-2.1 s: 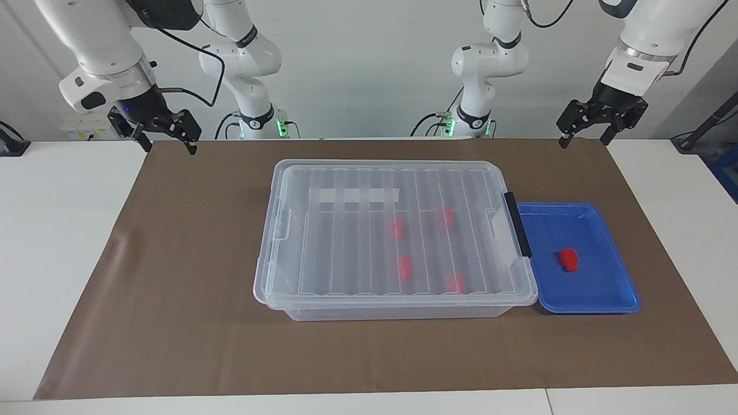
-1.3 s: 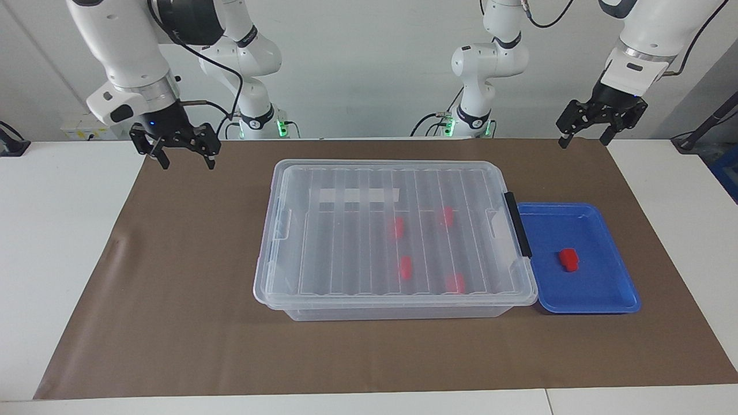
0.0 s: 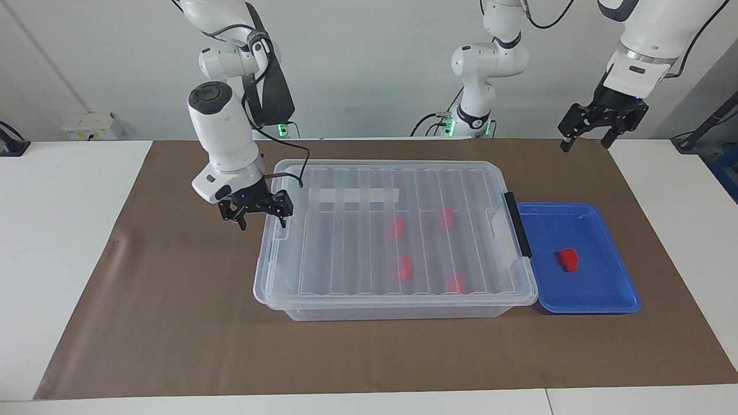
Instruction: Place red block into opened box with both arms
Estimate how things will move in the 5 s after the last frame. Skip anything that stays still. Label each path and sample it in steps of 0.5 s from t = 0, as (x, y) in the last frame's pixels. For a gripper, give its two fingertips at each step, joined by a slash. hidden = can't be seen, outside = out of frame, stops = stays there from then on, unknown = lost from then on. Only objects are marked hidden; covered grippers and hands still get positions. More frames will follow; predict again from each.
clear plastic box lid: (392, 231) (390, 231) (370, 231) (351, 231) (339, 231) (326, 230) (315, 229) (307, 229) stops
robot's left gripper: (568, 148)/(606, 144) (569, 148)/(606, 144) (570, 148)/(607, 144) (569, 148)/(606, 144) (569, 148)/(606, 144) (569, 148)/(606, 144) (568, 159)/(605, 154) (574, 196)/(607, 190) (559, 238)/(587, 232) (557, 253)/(585, 248) (554, 259)/(582, 255)
robot's right gripper: (246, 227)/(283, 225) (231, 231)/(269, 230) (210, 233)/(250, 233) (193, 232)/(233, 234) (181, 230)/(221, 234) (169, 226)/(209, 231) (158, 223)/(198, 229) (144, 219)/(185, 226) (138, 218)/(180, 225) (135, 216)/(177, 223) (145, 197)/(187, 203)

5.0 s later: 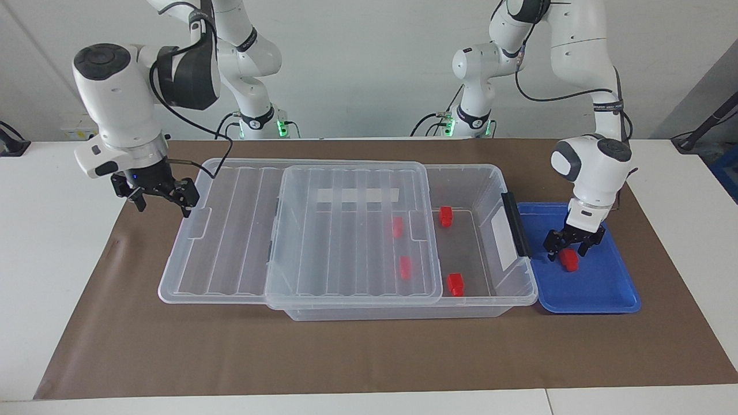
red block: (568, 259) (570, 259) (576, 248) (582, 230) (559, 201) (532, 207) (508, 219) (479, 234) (471, 246) (461, 253) (454, 259)
robot's left gripper: (554, 259)/(581, 255) (564, 260)/(576, 259) (569, 261)/(582, 259) (578, 226)/(592, 224) (557, 203)/(567, 199) (529, 209)/(537, 203) (486, 226)/(494, 221) (479, 235)/(486, 231) (471, 247)/(478, 243) (459, 255)/(467, 251) (452, 262)/(461, 259)
robot's right gripper: (145, 202)/(187, 208) (146, 151)/(187, 156) (158, 151)/(199, 155) stops

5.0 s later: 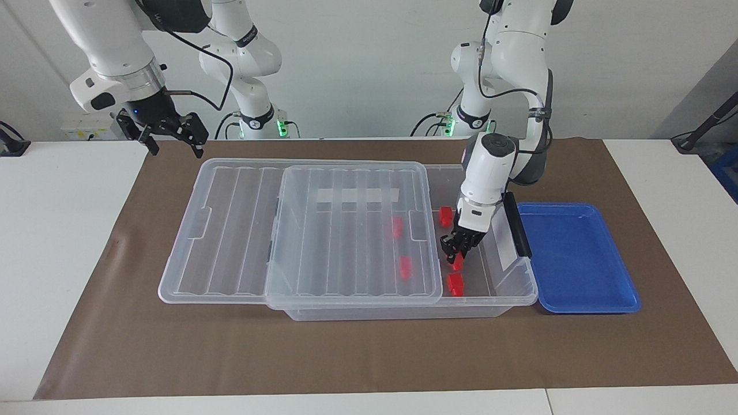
clear plastic box lid: (304, 229) (304, 229) (304, 229) (304, 229) (304, 229) (304, 229) (304, 229) (304, 229) (304, 229) (311, 229) (331, 229)
robot's left gripper: (452, 262)/(461, 259) (449, 263)/(467, 256) (450, 256)/(475, 246) (456, 235)/(476, 220) (503, 198)/(521, 182) (544, 179)/(573, 166) (567, 168)/(602, 159) (557, 167)/(591, 159) (566, 149)/(601, 141) (561, 164)/(597, 158) (547, 160)/(585, 154)
robot's right gripper: (157, 152)/(199, 155) (157, 152)/(198, 155) (157, 153)/(198, 156) (157, 153)/(198, 156) (157, 153)/(198, 156) (169, 160)/(188, 160) (156, 180)/(157, 180) (156, 224)/(156, 224) (169, 241)/(170, 241) (183, 242)/(184, 242) (205, 242)/(206, 242)

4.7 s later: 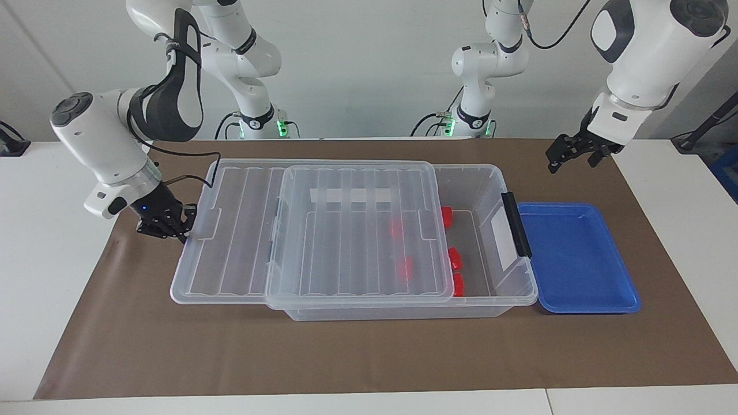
clear plastic box lid: (316, 229) (346, 229) (368, 229) (378, 229) (381, 229) (386, 229) stops
robot's right gripper: (193, 242)/(193, 242) (219, 241)/(219, 241) (237, 241)/(238, 241) (249, 240)/(249, 240) (251, 240)/(251, 239) (258, 239)/(258, 239) (260, 239)/(260, 238) (258, 239)/(258, 239) (208, 219)/(225, 218) (161, 154)/(204, 156) (155, 149)/(197, 151)

